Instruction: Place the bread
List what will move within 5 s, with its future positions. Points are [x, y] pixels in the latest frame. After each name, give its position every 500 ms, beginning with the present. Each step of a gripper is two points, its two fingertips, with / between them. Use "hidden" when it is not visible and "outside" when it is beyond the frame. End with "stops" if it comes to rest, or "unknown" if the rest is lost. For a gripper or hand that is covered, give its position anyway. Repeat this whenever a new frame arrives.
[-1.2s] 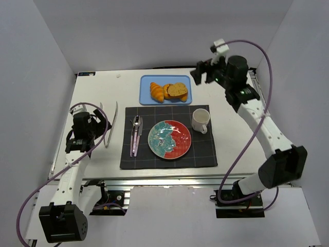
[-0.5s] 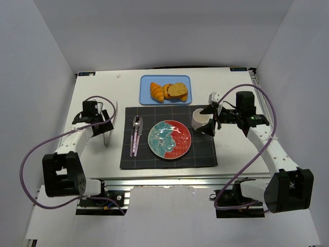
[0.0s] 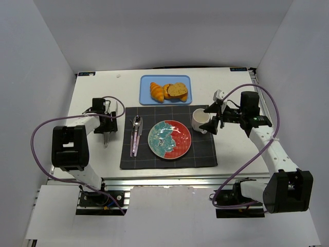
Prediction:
metal tongs: [108, 124] [110, 122] [137, 96] [158, 96] [158, 97] [154, 101] [148, 117] [146, 137] [143, 133] [122, 116] [105, 121]
slice of bread: [177, 90] [177, 90] [177, 90] [177, 90] [177, 90] [175, 89] [170, 103] [168, 130] [171, 138] stops
robot's left gripper: [103, 132]/[115, 131] [111, 128]/[113, 128] [144, 101]/[148, 100] [154, 100]/[159, 99] [157, 104]/[162, 103] [159, 101]/[161, 101] [145, 130]/[147, 130] [143, 147]/[149, 146] [143, 136]/[146, 135] [114, 121]/[116, 121] [104, 127]/[112, 126]
robot's right gripper: [199, 126]/[204, 111] [202, 123]/[207, 109] [204, 120]/[210, 106] [206, 119]/[213, 105] [206, 119]/[213, 105] [206, 119]/[213, 105] [207, 118]/[214, 105] [207, 119]/[213, 105] [207, 119]/[213, 106] stops

